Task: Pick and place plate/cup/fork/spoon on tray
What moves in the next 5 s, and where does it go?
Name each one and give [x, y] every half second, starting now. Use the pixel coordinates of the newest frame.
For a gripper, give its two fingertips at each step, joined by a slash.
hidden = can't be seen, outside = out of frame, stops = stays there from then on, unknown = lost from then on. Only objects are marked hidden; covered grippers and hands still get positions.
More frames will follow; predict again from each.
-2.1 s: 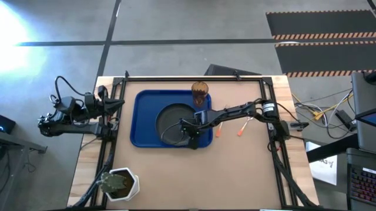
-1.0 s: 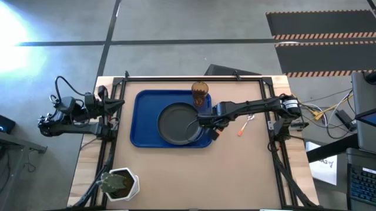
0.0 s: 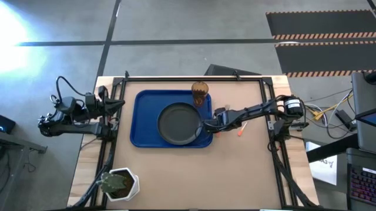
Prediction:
orange-handled fork: [222, 121] [222, 121] [222, 121] [220, 121] [210, 117] [186, 118] [166, 118] [156, 116] [150, 116] [150, 119] [151, 122]
robot's right gripper: [216, 124]/[222, 123] [215, 124]/[221, 123] [219, 125]/[222, 125] [220, 124]/[220, 124] [215, 118]/[215, 118] [186, 116]/[186, 116] [161, 120]/[161, 120] [149, 115]/[149, 115] [150, 115]/[151, 115] [152, 122]/[152, 122] [151, 124]/[151, 124]

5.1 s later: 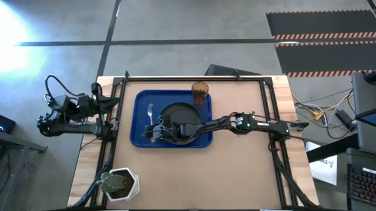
robot's left gripper: [120, 100]/[120, 100] [120, 100]/[120, 100] [120, 100]/[120, 100] [120, 99]/[120, 99] [119, 99]/[119, 99] [120, 99]/[120, 99] [120, 99]/[120, 99] [120, 99]/[120, 99] [121, 100]/[121, 100] [135, 102]/[135, 102] [128, 97]/[128, 97]
robot's right gripper: [152, 124]/[152, 124] [154, 126]/[154, 126] [153, 125]/[153, 125] [153, 125]/[153, 125] [154, 124]/[154, 124] [153, 124]/[154, 124] [151, 124]/[154, 124] [143, 120]/[146, 118] [166, 120]/[169, 118] [201, 111]/[204, 109] [215, 115]/[215, 115]

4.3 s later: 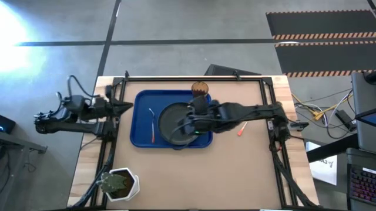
orange-handled spoon: [246, 125] [246, 125] [246, 125] [246, 125] [246, 125] [246, 124] [243, 125] [234, 135] [228, 140] stops
robot's left gripper: [133, 105]/[133, 105] [130, 98]/[130, 98] [126, 97]/[126, 97] [126, 97]/[126, 97] [126, 97]/[126, 97] [124, 97]/[124, 97] [115, 96]/[115, 96] stops
robot's right gripper: [187, 112]/[191, 110] [207, 115]/[207, 114] [232, 112]/[232, 112] [245, 118]/[245, 118] [240, 125]/[245, 126] [239, 127]/[244, 128] [238, 128]/[240, 128] [228, 134]/[228, 134] [212, 161]/[212, 161] [225, 146]/[226, 146] [227, 143]/[231, 143]

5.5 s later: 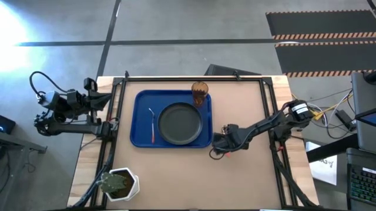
orange-handled spoon: [226, 141] [226, 140] [217, 144] [201, 156] [184, 171] [177, 177] stops
robot's left gripper: [112, 95]/[112, 95] [112, 95]/[112, 95] [112, 95]/[112, 95] [112, 95]/[112, 95] [112, 94]/[112, 94] [113, 95]/[113, 95] [113, 95]/[113, 95] [126, 103]/[126, 103] [143, 109]/[143, 109] [146, 117]/[146, 117] [150, 116]/[150, 116]
robot's right gripper: [222, 141]/[227, 142] [224, 140]/[225, 140] [217, 143]/[217, 143] [197, 154]/[197, 154] [177, 175]/[177, 175] [177, 175]/[177, 175] [174, 174]/[177, 174] [174, 137]/[178, 135] [203, 92]/[204, 92] [220, 81]/[220, 81] [220, 81]/[220, 81]

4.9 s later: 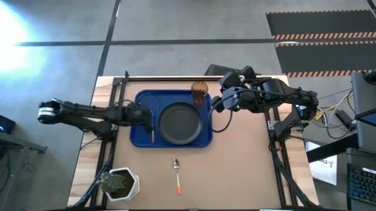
robot's left gripper: [149, 116]/[149, 116] [149, 113]/[149, 113] [150, 114]/[150, 114] [156, 113]/[156, 113] [158, 108]/[158, 108] [160, 121]/[160, 121] [169, 143]/[169, 143] [166, 158]/[166, 158] [169, 166]/[169, 166] [173, 166]/[174, 168] [172, 170]/[174, 172]

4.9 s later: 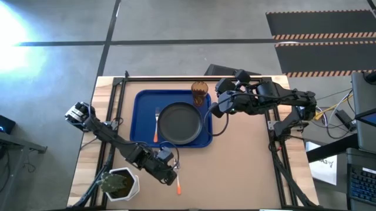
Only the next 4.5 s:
robot's left gripper: [172, 171]/[174, 173] [173, 165]/[174, 167] [168, 130]/[170, 132] [153, 115]/[154, 118] [144, 110]/[145, 113] [142, 110]/[143, 113] stops
robot's right gripper: [216, 87]/[216, 87] [215, 90]/[216, 90] [208, 120]/[208, 120] [186, 166]/[186, 166] [180, 179]/[180, 179] [176, 181]/[176, 181] [178, 181]/[178, 181] [177, 179]/[177, 179] [177, 175]/[177, 175] [182, 184]/[182, 184]

